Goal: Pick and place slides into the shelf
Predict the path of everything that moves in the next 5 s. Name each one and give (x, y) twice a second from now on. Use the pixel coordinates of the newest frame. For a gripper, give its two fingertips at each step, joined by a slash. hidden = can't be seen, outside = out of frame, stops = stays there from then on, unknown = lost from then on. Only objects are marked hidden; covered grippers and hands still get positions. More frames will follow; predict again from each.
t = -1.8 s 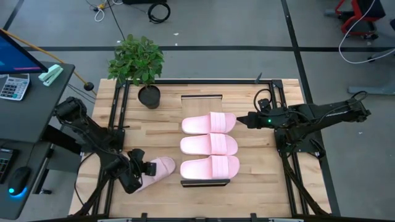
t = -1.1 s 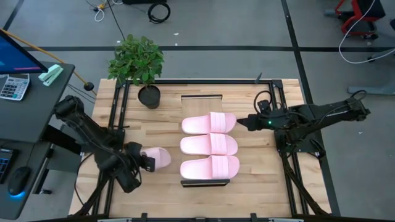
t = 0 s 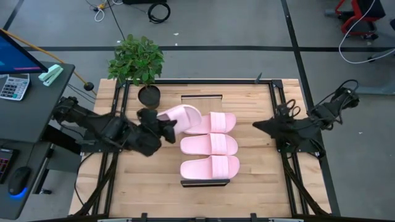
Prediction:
pink slide sandal: (175, 121) (196, 110) (210, 102) (210, 99) (211, 102) (212, 104) (210, 106) (209, 107) stops
robot's left gripper: (176, 120)/(176, 120) (198, 108)/(198, 108) (213, 101)/(213, 101) (214, 96)/(214, 96) (217, 102)/(218, 102) (215, 105)/(216, 105) (213, 107)/(213, 107) (211, 107)/(211, 107) (210, 108)/(210, 108) (207, 110)/(207, 110) (207, 112)/(207, 112)
robot's right gripper: (252, 125)/(254, 124) (259, 120)/(260, 118) (259, 122)/(259, 121) (258, 123)/(258, 122) (257, 124)/(257, 123) stops

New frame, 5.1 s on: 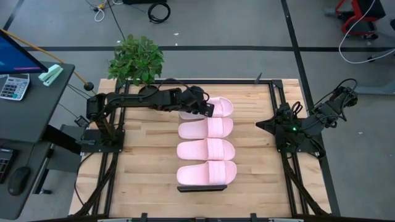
robot's left gripper: (208, 112)/(208, 112) (210, 112)/(211, 112) (213, 112)/(213, 112) (210, 113)/(211, 113) (209, 113)/(211, 114) (211, 111)/(214, 113) (207, 112)/(212, 114) (207, 114)/(214, 116) (203, 113)/(208, 115) (198, 112)/(203, 114) (191, 117)/(196, 120)
robot's right gripper: (255, 125)/(256, 125) (255, 125)/(256, 125) (255, 125)/(256, 125) (255, 125)/(256, 125) (256, 125)/(256, 125) (256, 125)/(256, 125) (256, 125)/(256, 125) (256, 125)/(256, 125) (255, 125)/(255, 125) (255, 123)/(255, 122) (239, 117)/(239, 117)

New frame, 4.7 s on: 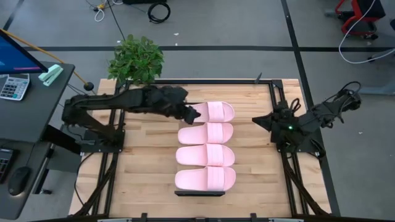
pink slide sandal: (206, 179) (206, 179) (206, 179) (206, 179) (205, 179) (205, 180) (204, 181) (204, 183) (204, 184) (204, 186) (204, 187)
robot's left gripper: (196, 113)/(201, 115) (189, 122)/(193, 126) (186, 123)/(191, 128) stops
robot's right gripper: (252, 120)/(252, 120) (229, 111)/(229, 111) (214, 102)/(214, 102) (209, 102)/(209, 102) (212, 105)/(212, 105) (213, 98)/(213, 98) (209, 103)/(209, 103) (210, 108)/(210, 108) (210, 105)/(210, 105) (209, 103)/(210, 101) (210, 109)/(212, 106)

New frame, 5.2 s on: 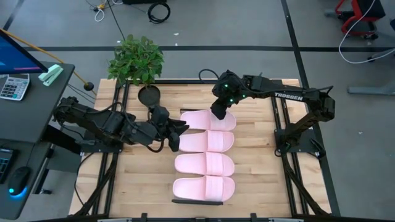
robot's right gripper: (211, 109)/(213, 107) (212, 105)/(215, 102) (214, 101)/(217, 97) (214, 107)/(214, 107) (212, 110)/(212, 110) (210, 115)/(210, 115) (212, 115)/(212, 115) (212, 116)/(212, 116) (212, 114)/(212, 114) (210, 118)/(210, 118) (210, 121)/(210, 121)

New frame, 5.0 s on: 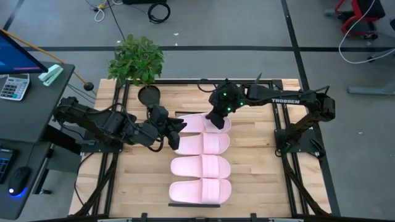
pink slide sandal: (204, 123) (203, 122) (203, 119) (204, 118) (203, 118) (201, 118) (206, 117) (210, 118) (210, 121) (208, 122) (206, 124)
pink slide sandal: (202, 144) (201, 143) (202, 141) (202, 141) (201, 141) (201, 141) (201, 141) (200, 142) (199, 143) (196, 144) (194, 146)
robot's right gripper: (210, 121)/(210, 121) (209, 119)/(209, 118) (208, 116)/(209, 113) (214, 109)/(216, 106) (219, 116)/(222, 114) (212, 117)/(214, 116) (218, 110)/(218, 110) (223, 118)/(223, 118) (223, 119)/(223, 119) (220, 119)/(220, 119) (218, 124)/(218, 124)

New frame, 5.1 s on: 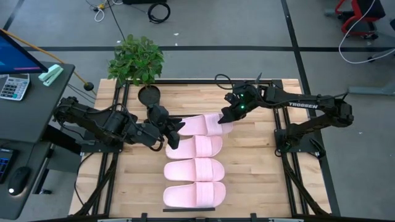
pink slide sandal: (205, 125) (208, 122) (205, 120) (200, 122) (195, 123) (192, 125) (190, 129) stops
robot's right gripper: (218, 123)/(218, 123) (219, 116)/(219, 116) (217, 113)/(217, 113) (210, 116)/(210, 116) (205, 119)/(205, 119) (204, 119)/(204, 119) (202, 128)/(202, 128) (203, 129)/(203, 129) (205, 126)/(206, 126) (207, 117)/(207, 116) (198, 116)/(198, 116)

